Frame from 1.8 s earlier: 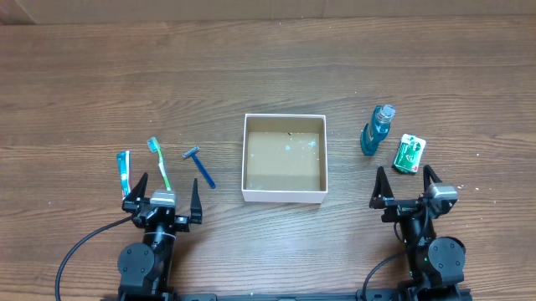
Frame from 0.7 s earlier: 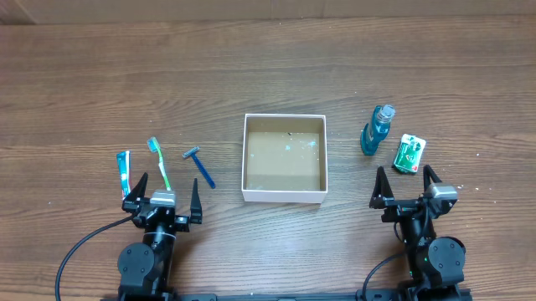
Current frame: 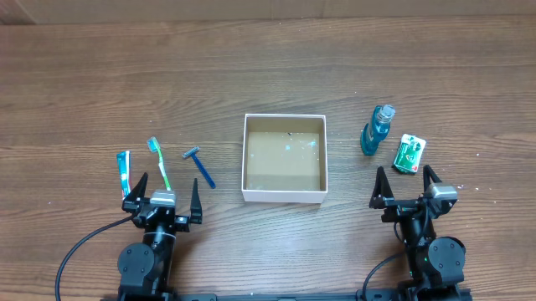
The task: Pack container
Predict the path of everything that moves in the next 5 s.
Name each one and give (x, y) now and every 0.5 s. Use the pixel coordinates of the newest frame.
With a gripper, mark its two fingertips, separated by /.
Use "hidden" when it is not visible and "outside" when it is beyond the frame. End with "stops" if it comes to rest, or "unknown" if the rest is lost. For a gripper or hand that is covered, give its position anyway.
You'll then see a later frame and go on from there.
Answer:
blue mouthwash bottle: (377, 130) (377, 130) (377, 130) (377, 130) (377, 130) (377, 130) (377, 130) (377, 130) (377, 130) (378, 127) (311, 130)
robot's left gripper: (148, 175)/(194, 180) (149, 177)/(195, 181) (135, 151)/(187, 155) (137, 132)/(188, 136) (146, 136)/(195, 141) stops
robot's right gripper: (380, 169)/(424, 168) (376, 171)/(416, 171) (378, 134)/(422, 137) (367, 90)/(414, 94) (366, 96)/(412, 99) (357, 110)/(399, 115) (365, 114)/(406, 120) (365, 121)/(401, 126) (375, 123)/(391, 125) (376, 124)/(390, 125) (312, 118)/(329, 115)

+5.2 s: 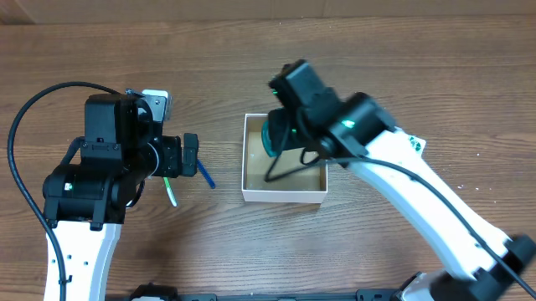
blue mouthwash bottle: (278, 132) (265, 142) (262, 143) stops
green soap packet: (410, 154) (410, 154) (410, 154) (410, 154) (410, 154) (410, 154) (408, 154) (411, 140) (313, 139) (296, 152) (294, 155)
robot's right gripper: (277, 128)/(293, 126) (262, 135)/(276, 134) (254, 139)/(276, 136) (274, 83)/(321, 79) (416, 117)/(457, 136) (393, 145)/(428, 161) (399, 151)/(416, 159) (400, 129)/(419, 136) (301, 128)/(322, 125) (286, 148)/(308, 145) (285, 132)/(318, 127)

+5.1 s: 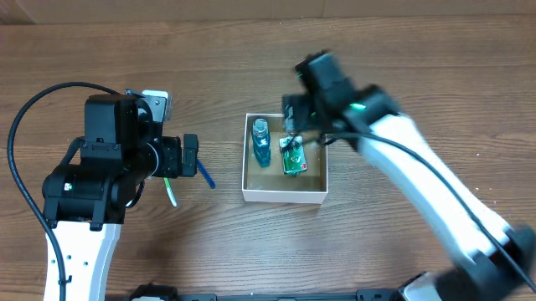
blue razor: (200, 167) (200, 167) (200, 167) (199, 169) (196, 172) hidden hidden hidden (288, 185) stops
robot's left gripper: (148, 140)/(197, 144) (153, 152)/(198, 142) (176, 170)/(213, 159) (187, 176)/(206, 170) (195, 176)/(197, 175) (240, 130)/(242, 130) (277, 166)/(278, 168) (259, 141)/(286, 166) (121, 129)/(170, 114) (149, 179)/(186, 164) (154, 178)/(190, 164)
robot's right gripper: (295, 105)/(333, 102) (402, 113)/(445, 133) (398, 117)/(439, 137) stops

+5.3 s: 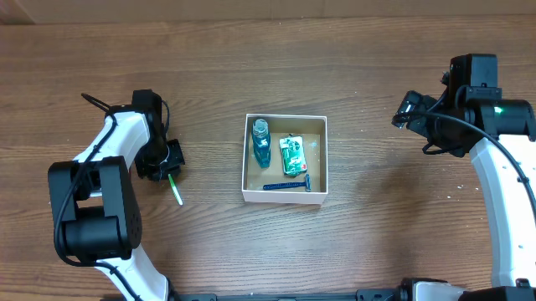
green toothbrush: (167, 171) (199, 144) (273, 126) hidden hidden hidden (278, 161) (278, 161) (278, 161) hidden hidden
robot's left gripper: (167, 178)/(175, 175) (174, 169)/(175, 169) (258, 140)/(259, 141) (277, 160)/(277, 160) (274, 154)/(288, 167) (117, 136)/(174, 129) (101, 188)/(139, 166) (124, 192)/(146, 180) (136, 188)/(137, 188) (214, 140)/(215, 141) (282, 169)/(282, 170)

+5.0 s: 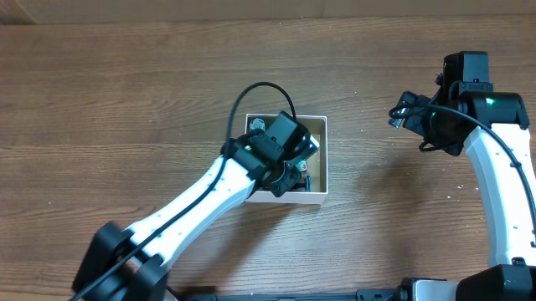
robot's left gripper: (282, 169)/(282, 170) (271, 158)/(291, 180) (213, 97)/(261, 114) (133, 96)/(182, 85) (127, 123)/(179, 113) (126, 207)/(174, 194) (127, 217)/(174, 205) stops
robot's right gripper: (394, 119)/(435, 137) (394, 118)/(435, 137) (372, 92)/(416, 101) (358, 72)/(402, 75) (375, 112)/(420, 119) (382, 160)/(427, 167) (368, 164)/(412, 167) (375, 161)/(421, 158) (383, 165)/(429, 161) (371, 174)/(416, 165) (371, 174)/(416, 165)

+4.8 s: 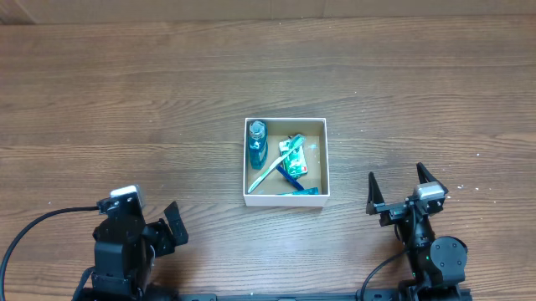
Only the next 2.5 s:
robot's left gripper: (127, 218)/(175, 205) (122, 211)/(167, 197) (140, 176)/(186, 177) stops

